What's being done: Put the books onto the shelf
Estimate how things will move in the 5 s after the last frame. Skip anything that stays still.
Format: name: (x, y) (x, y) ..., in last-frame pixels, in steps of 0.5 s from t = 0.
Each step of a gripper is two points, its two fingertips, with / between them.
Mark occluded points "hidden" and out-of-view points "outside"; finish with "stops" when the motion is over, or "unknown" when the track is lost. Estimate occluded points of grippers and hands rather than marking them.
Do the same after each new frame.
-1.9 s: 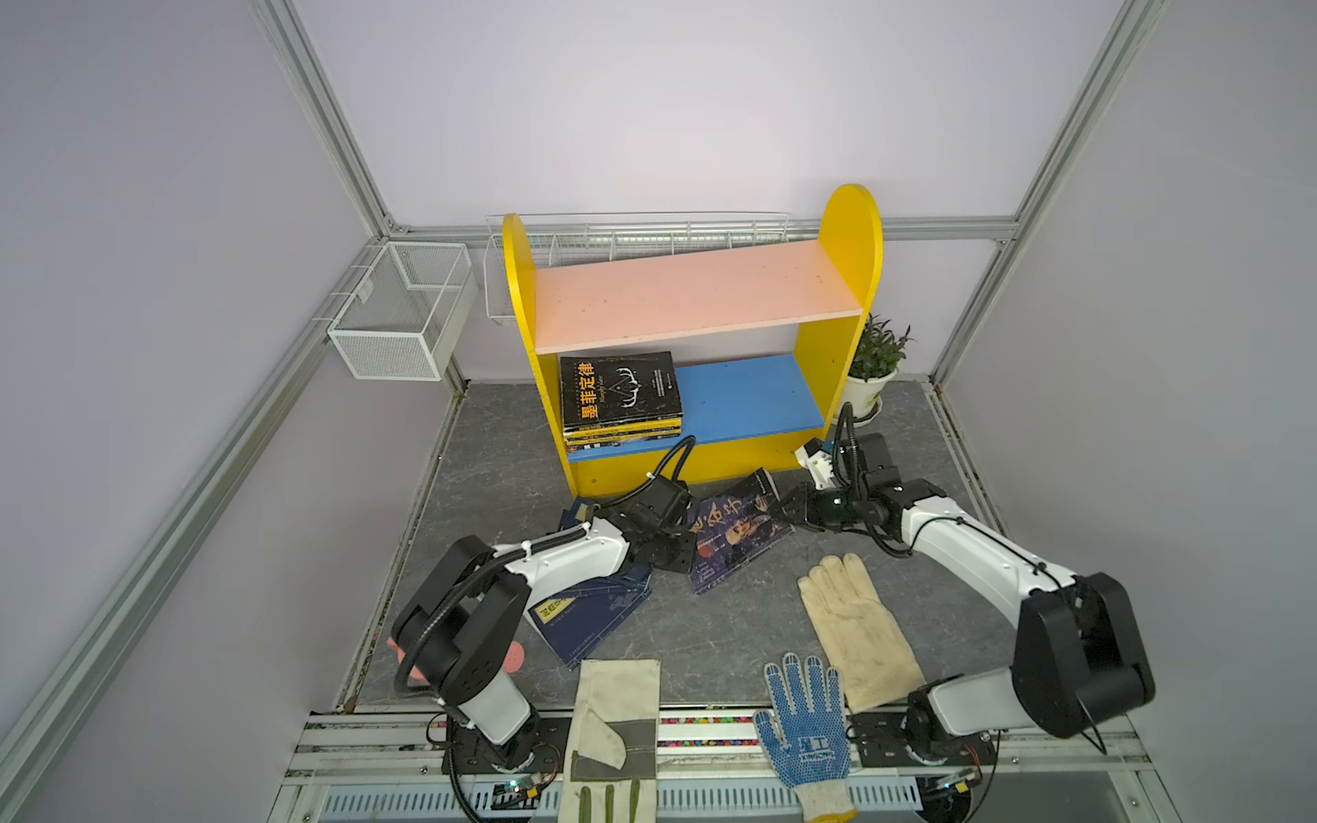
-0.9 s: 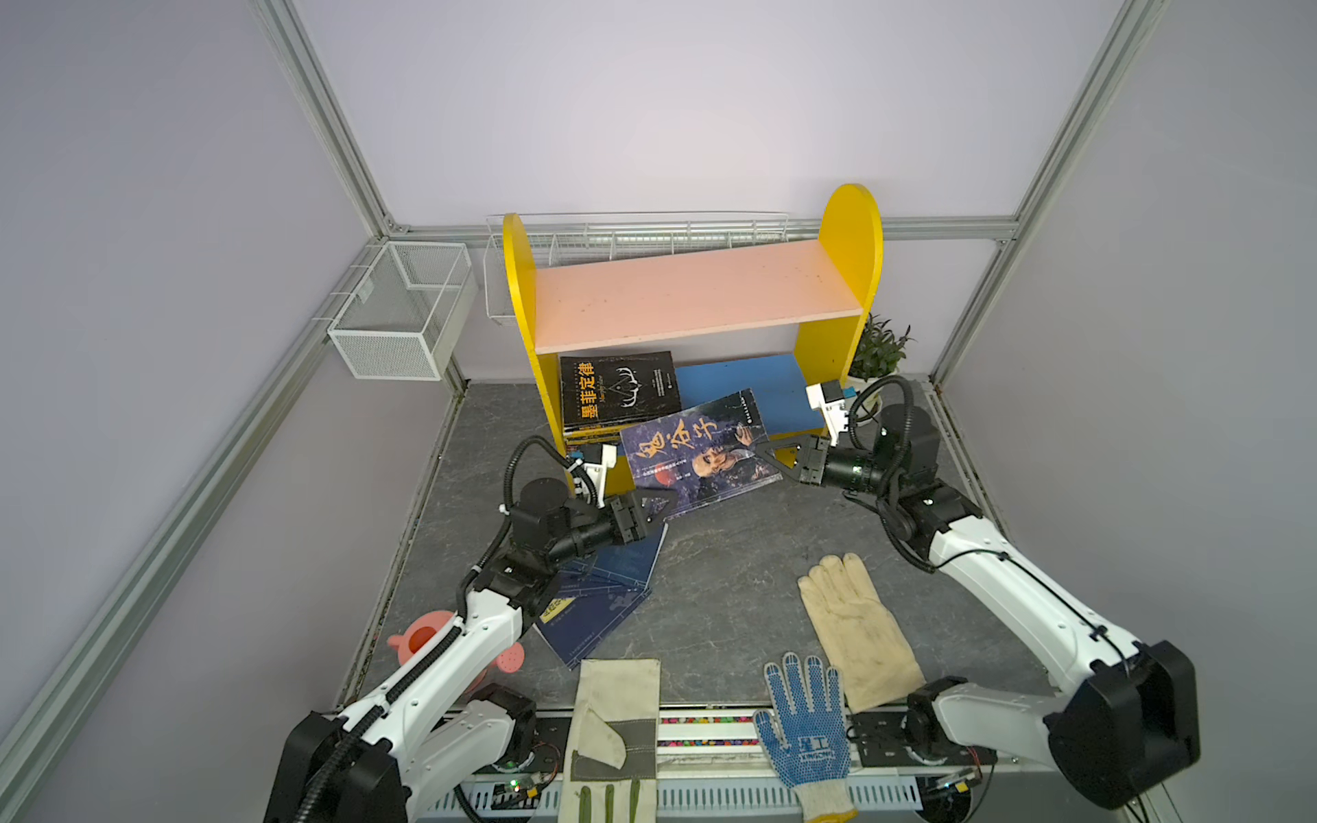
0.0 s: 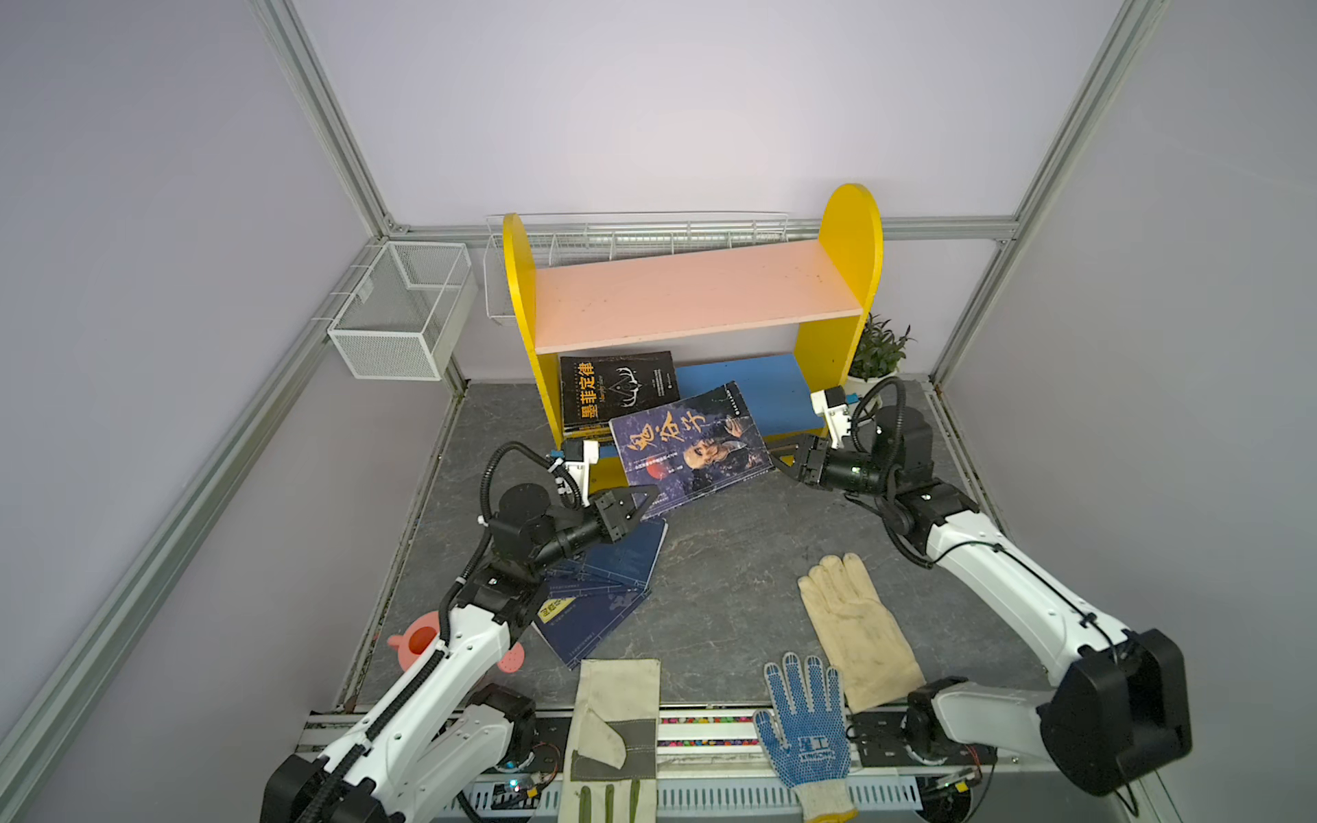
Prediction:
purple illustrated book: (689, 449) (688, 450) (686, 451) (686, 450) (687, 447) (670, 425) (642, 390) (623, 379) (613, 381) stops
robot's left gripper: (653, 490)/(655, 490) (652, 492)/(654, 492) (650, 492)/(652, 491) (649, 492)/(652, 492) (639, 493)/(648, 492) (521, 529)/(559, 497) (491, 577)/(529, 535) (497, 579)/(536, 538) stops
robot's right gripper: (757, 450)/(769, 457) (771, 450)/(783, 459) (756, 460)/(766, 467) (747, 453)/(752, 459) (747, 450)/(748, 452) (747, 423)/(748, 424) (700, 388)/(701, 390) (677, 374)/(679, 377) (663, 383)/(665, 386) (646, 391)/(667, 396) (661, 400)/(693, 399)

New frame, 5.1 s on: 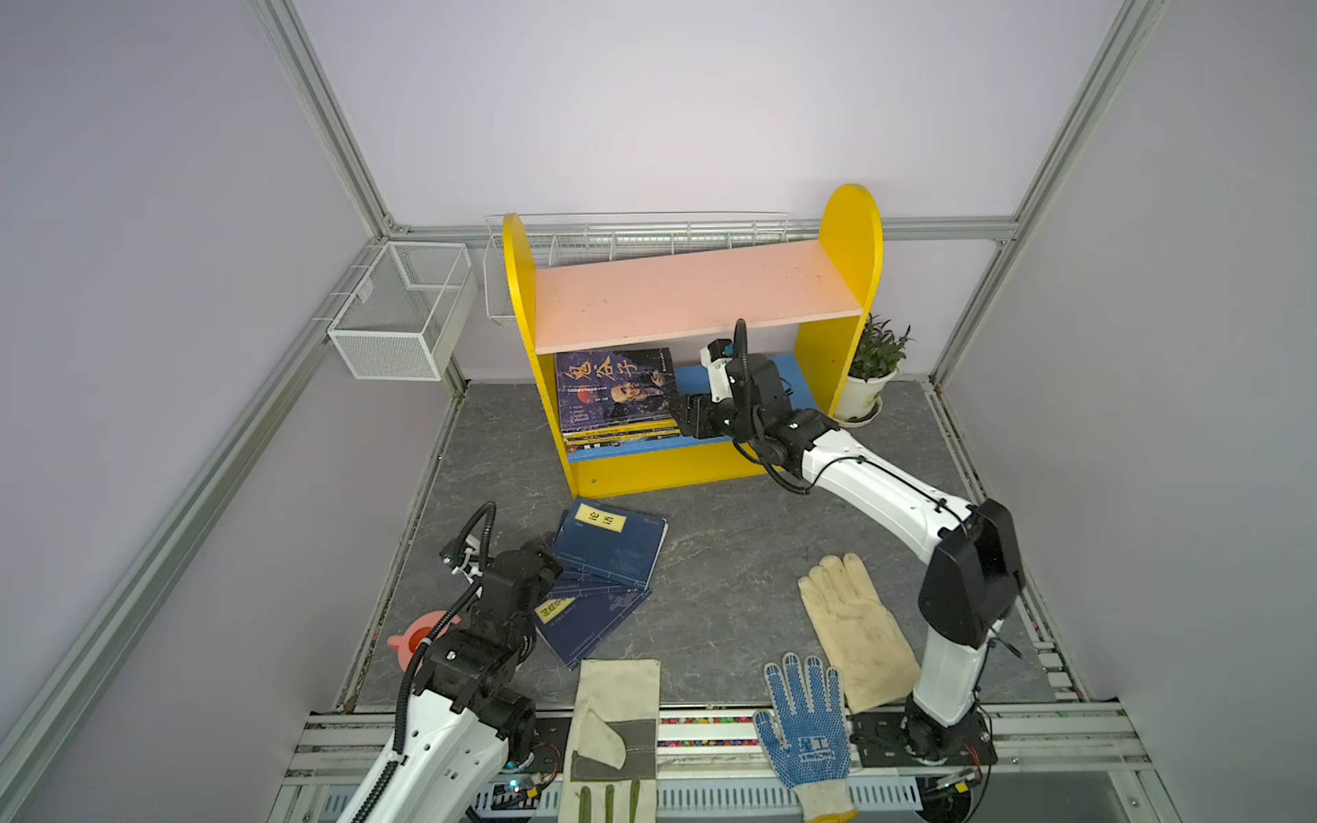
blue book with yellow label: (609, 543) (609, 543) (609, 543) (609, 543) (609, 543) (609, 543) (611, 542) (621, 535) (635, 526) stops
navy book with yellow label: (603, 556) (603, 556) (603, 556) (603, 556) (603, 556) (603, 556) (604, 554) (614, 544) (628, 533) stops
robot's left gripper: (504, 582)/(541, 542) (507, 579)/(544, 540) (508, 583)/(545, 543) (509, 583)/(547, 543) (512, 582)/(549, 543) (522, 564)/(560, 530) (540, 554)/(574, 530) (561, 553)/(591, 536) (583, 564)/(610, 553) (584, 570)/(611, 559) (581, 557)/(609, 548)
robot's right gripper: (670, 407)/(701, 404) (636, 448)/(642, 445) (612, 436)/(617, 435) (608, 432)/(613, 430) (609, 425)/(615, 423) (636, 511)/(657, 496) (651, 579)/(669, 564) (647, 556)/(666, 548) (664, 535)/(681, 532) stops

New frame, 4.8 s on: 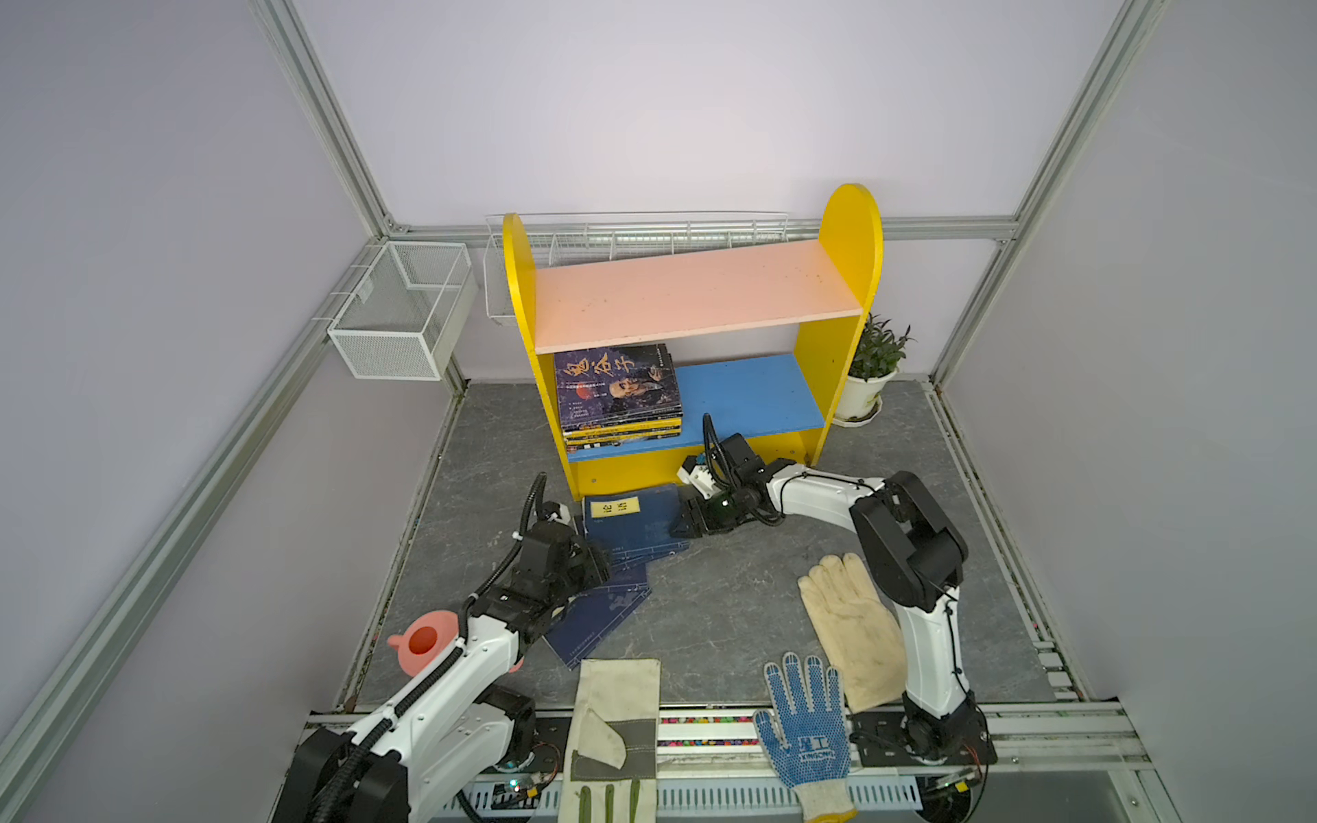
blue book with yellow label: (636, 525) (636, 525) (640, 523) (644, 521) (654, 514) (666, 491) (670, 477) (673, 465) (671, 442) (675, 432) (677, 418)
robot's left gripper: (581, 559)/(609, 550) (582, 550)/(611, 540) (586, 542)/(615, 534) (593, 541)/(620, 533) (608, 542)/(634, 535) (607, 527)/(639, 512) (610, 508)/(634, 491) (645, 484)/(646, 483) (644, 463)/(646, 462) (648, 452)/(649, 451) (648, 451)/(656, 443)
robot's right gripper: (671, 534)/(690, 531) (674, 533)/(693, 530) (676, 533)/(696, 531) (678, 532)/(696, 530) (688, 524)/(696, 525) (702, 504)/(705, 503) (722, 488)/(724, 487) (723, 481)/(724, 480) (720, 480)/(733, 480) (686, 462)/(696, 462) (686, 443)/(688, 443)

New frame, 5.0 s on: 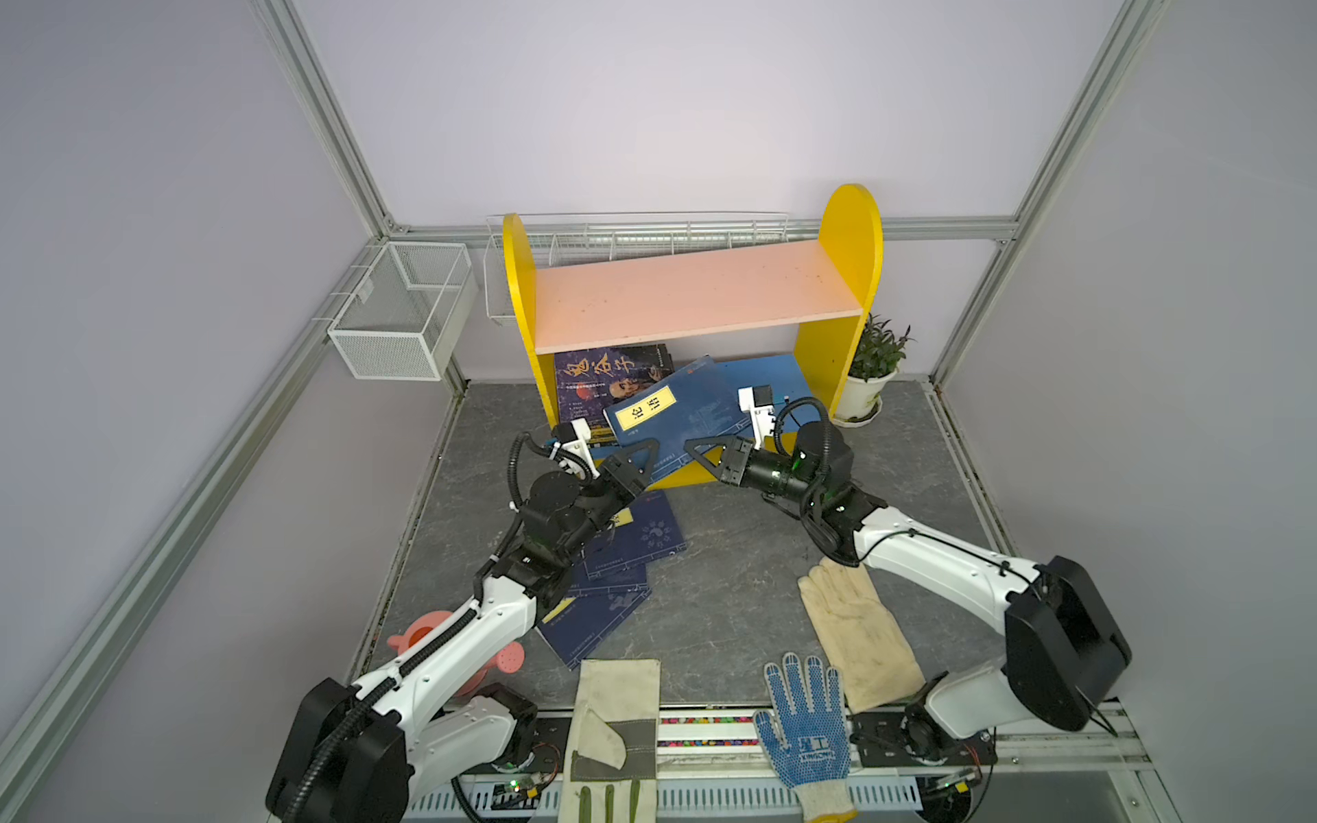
blue book with yellow label: (677, 418) (761, 393) stops
robot's left gripper: (648, 451)/(656, 443) (595, 481)/(619, 462) (569, 504)/(597, 483) (569, 506)/(596, 485) (572, 507)/(599, 486) (571, 518)/(600, 497) (563, 528)/(593, 505) (554, 545)/(582, 520) (572, 562)/(597, 544) (582, 558)/(594, 551) (590, 549)/(595, 546)
robot's right gripper: (686, 443)/(688, 443) (760, 415)/(763, 417) (753, 400)/(756, 403) (757, 416)/(774, 438) (769, 428)/(783, 442) (777, 438)/(780, 441) (776, 433)/(780, 436) (768, 436)/(780, 443) (681, 526)/(703, 519) (677, 557)/(694, 554) (658, 522)/(664, 523)

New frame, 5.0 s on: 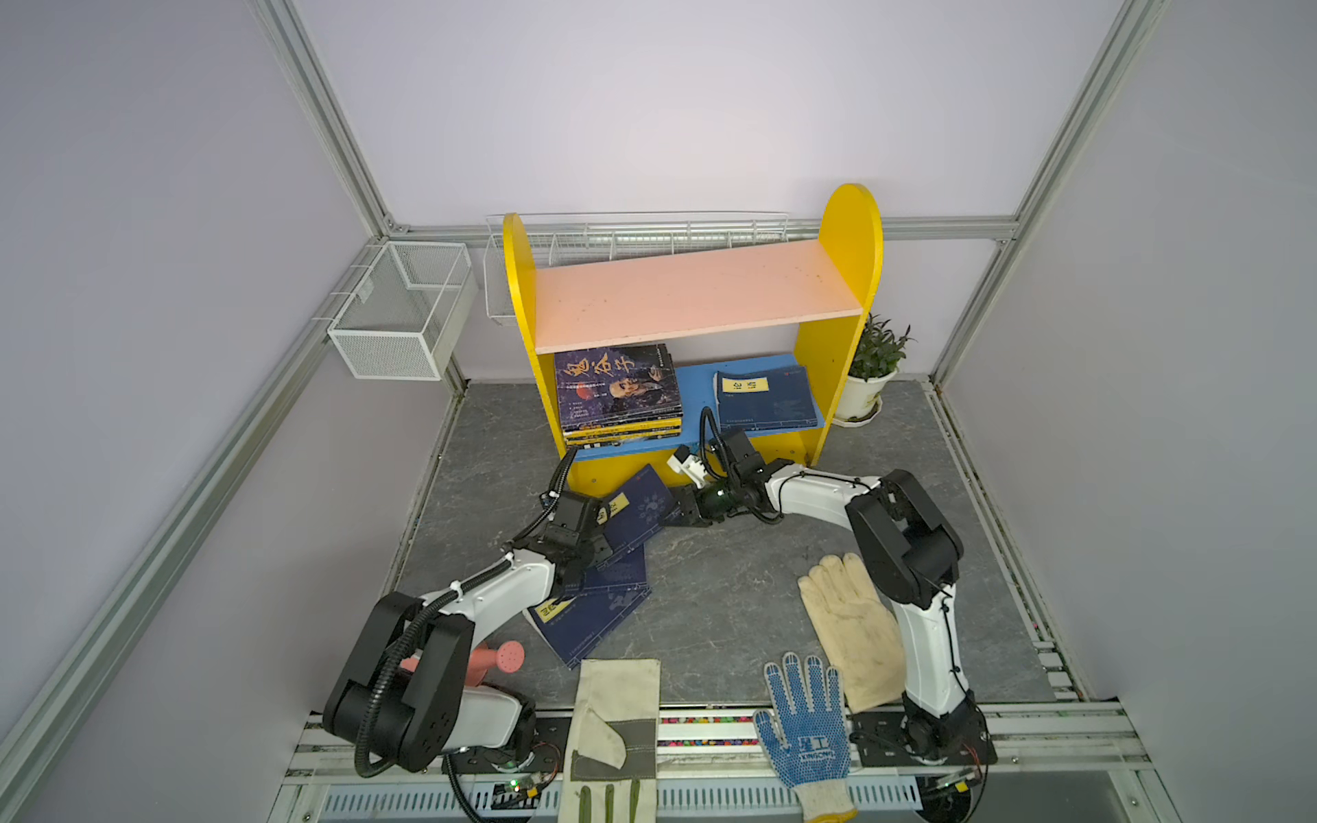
navy book with yellow label: (628, 514) (636, 508) (648, 486) (654, 479) (667, 451) (679, 438) (755, 387) (768, 373) (759, 392) stops
robot's left gripper: (590, 549)/(595, 546) (573, 540)/(599, 523) (586, 518)/(616, 500) (628, 498)/(630, 497) (642, 472)/(644, 471) (626, 475)/(643, 464) (587, 505)/(614, 484) (575, 527)/(606, 503) stops
robot's right gripper: (658, 522)/(664, 523) (675, 514)/(677, 514) (695, 495)/(696, 494) (703, 486)/(704, 486) (684, 465)/(689, 464) (693, 454)/(694, 454) (768, 396)/(770, 398) (769, 384)/(770, 386) (754, 390)/(764, 406) (771, 414)/(786, 437) (792, 419)/(807, 437)

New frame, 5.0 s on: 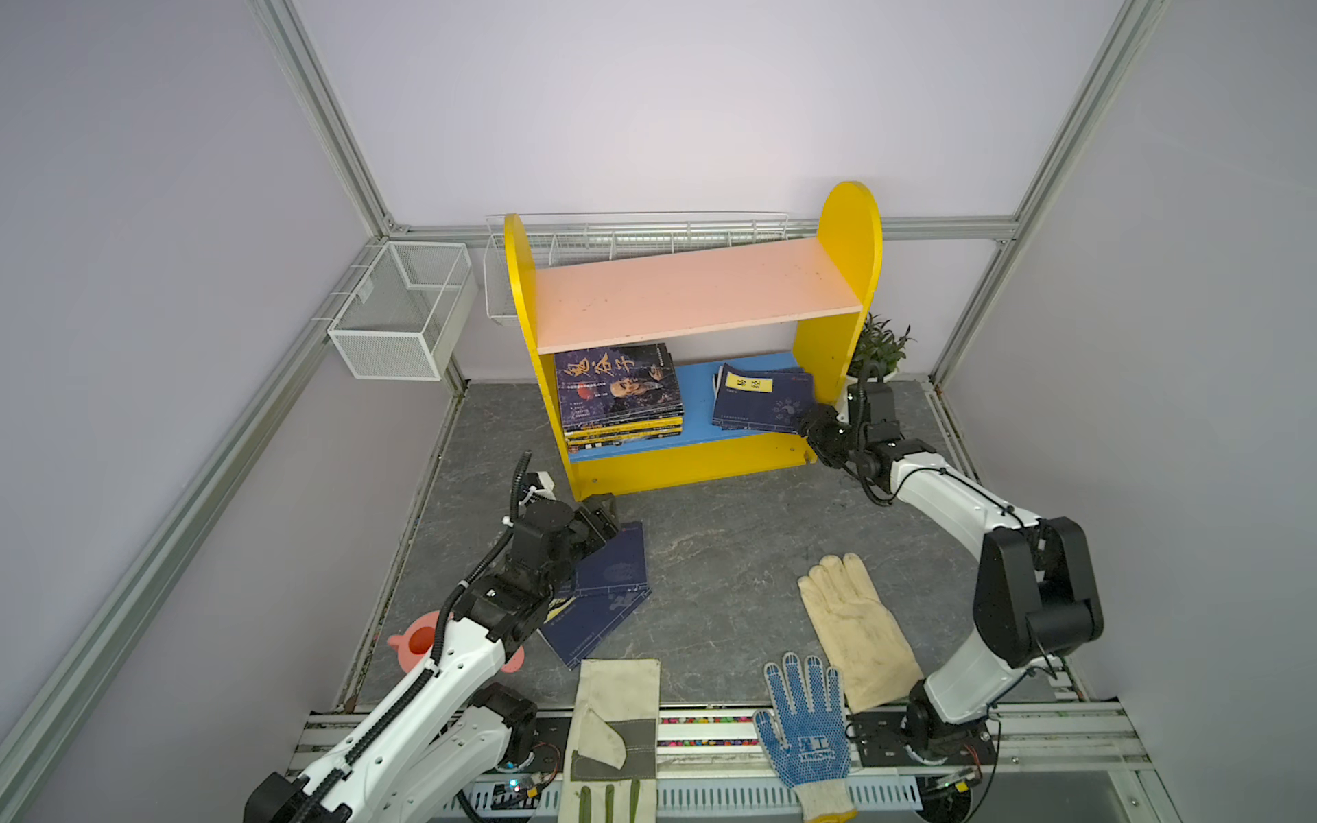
navy book with yellow label: (595, 560) (595, 560) (595, 560) (595, 560) (598, 558) (612, 552) (626, 545) (629, 527) (632, 508) (646, 508) (656, 494)
navy book with yellow label: (586, 609) (586, 609) (586, 609) (586, 609) (589, 608) (602, 606) (615, 603) (628, 600) (640, 597) stops
robot's left gripper: (577, 521)/(612, 498) (580, 520)/(614, 497) (572, 521)/(606, 498) (551, 542)/(586, 515) (536, 579)/(573, 549) (543, 593)/(576, 569) (579, 585)/(607, 576) (607, 579)/(637, 576) (596, 558)/(633, 551) (583, 543)/(623, 530) (602, 524)/(631, 510)
robot's right gripper: (792, 419)/(807, 437) (766, 445)/(770, 448) (779, 422)/(784, 425) (791, 440)/(807, 449) (681, 525)/(704, 512) (648, 589)/(664, 569) (656, 566)/(672, 553) (680, 520)/(683, 519) (676, 503)/(678, 503) (698, 501)/(699, 501) (712, 486)/(713, 485)

